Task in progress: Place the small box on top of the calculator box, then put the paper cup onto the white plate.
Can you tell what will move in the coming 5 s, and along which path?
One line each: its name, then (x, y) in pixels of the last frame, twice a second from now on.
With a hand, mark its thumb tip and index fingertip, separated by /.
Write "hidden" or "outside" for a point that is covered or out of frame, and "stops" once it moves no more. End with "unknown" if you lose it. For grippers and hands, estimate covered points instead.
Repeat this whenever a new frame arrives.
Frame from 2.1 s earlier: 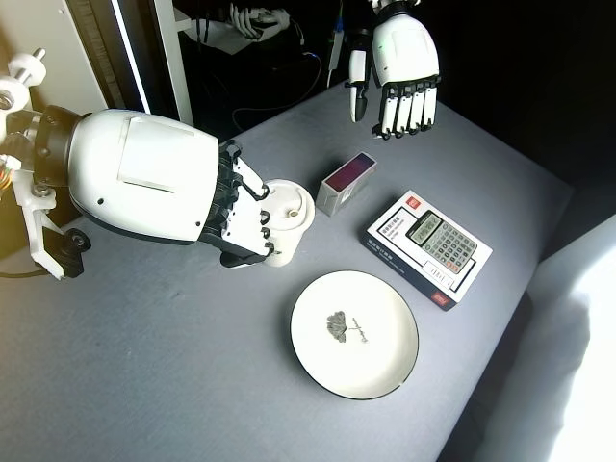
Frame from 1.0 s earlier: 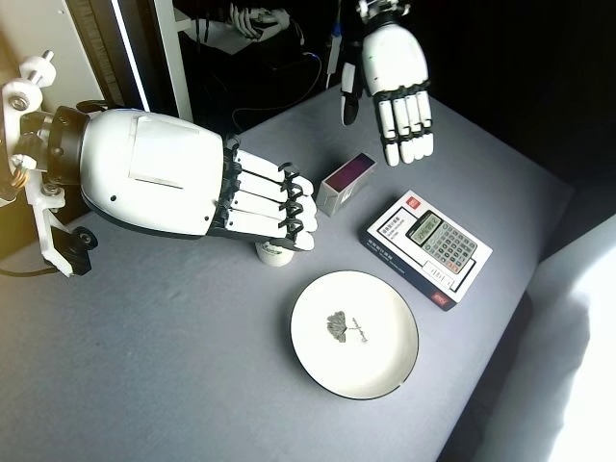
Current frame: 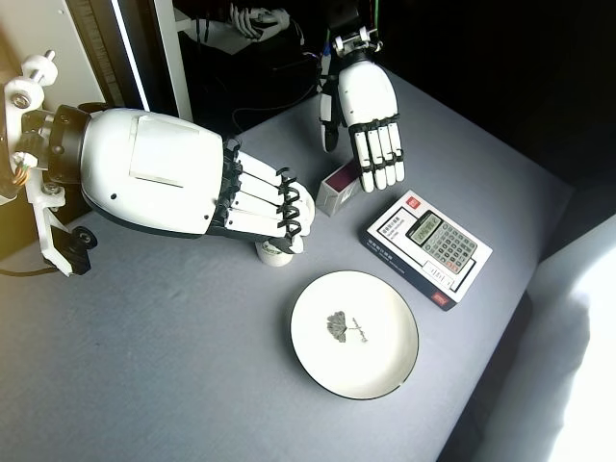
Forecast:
small box with purple side: (346, 184) (346, 184) (340, 179) (341, 176) (372, 184) (400, 203) (412, 210) (424, 218) (424, 221) stops
left robot hand: (227, 185) (227, 185) (237, 181) (250, 176) (272, 173) (281, 170) (284, 170) (288, 169) (299, 162) (312, 152) (306, 166)
right robot hand: (328, 150)/(369, 191) (333, 162)/(365, 202) (334, 162)/(357, 195) (340, 162)/(357, 191) (371, 170)/(387, 200) (401, 188)/(421, 218) (411, 194)/(434, 226) (422, 200)/(446, 234) (407, 191)/(453, 238) (385, 179)/(458, 241) (344, 145)/(419, 205)

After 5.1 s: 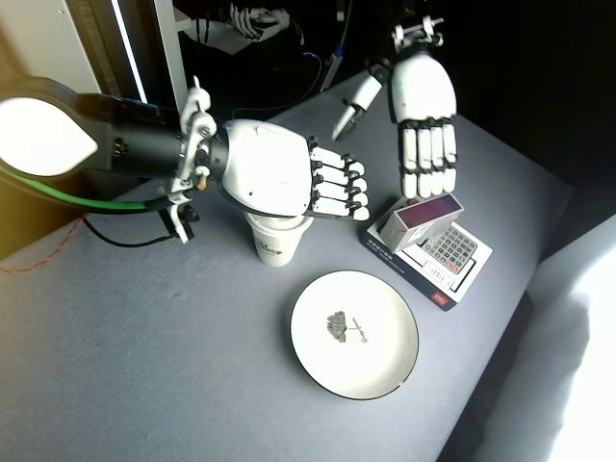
white paper cup with lid: (279, 220) (279, 220) (279, 220) (279, 220) (279, 220) (278, 219) (275, 219) (315, 212) (372, 253) (375, 285) (375, 293)
left robot hand: (304, 169) (292, 180) (280, 190) (278, 195) (275, 199) (273, 203) (271, 205) (311, 192) (375, 232) (369, 265) (362, 270)
right robot hand: (335, 138)/(410, 197) (316, 111)/(377, 169) (303, 98)/(354, 157) (300, 96)/(349, 156) (303, 97)/(351, 158) (306, 98)/(353, 159) (308, 100)/(356, 159) (309, 102)/(356, 160) stops

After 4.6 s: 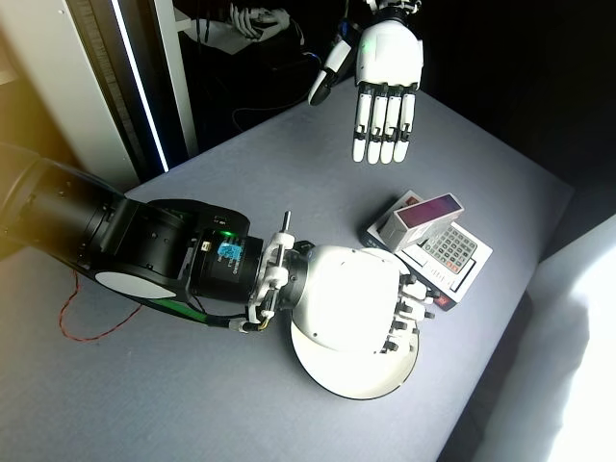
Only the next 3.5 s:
left robot hand: (364, 270) (362, 270) (359, 270) (358, 257) (359, 231) (315, 221) (274, 210) (248, 198)
right robot hand: (311, 104)/(358, 162) (312, 105)/(358, 162) (313, 106)/(357, 162) (314, 107)/(358, 163) (315, 107)/(360, 163) (319, 109)/(358, 160) (327, 112)/(357, 149) (338, 118)/(356, 121)

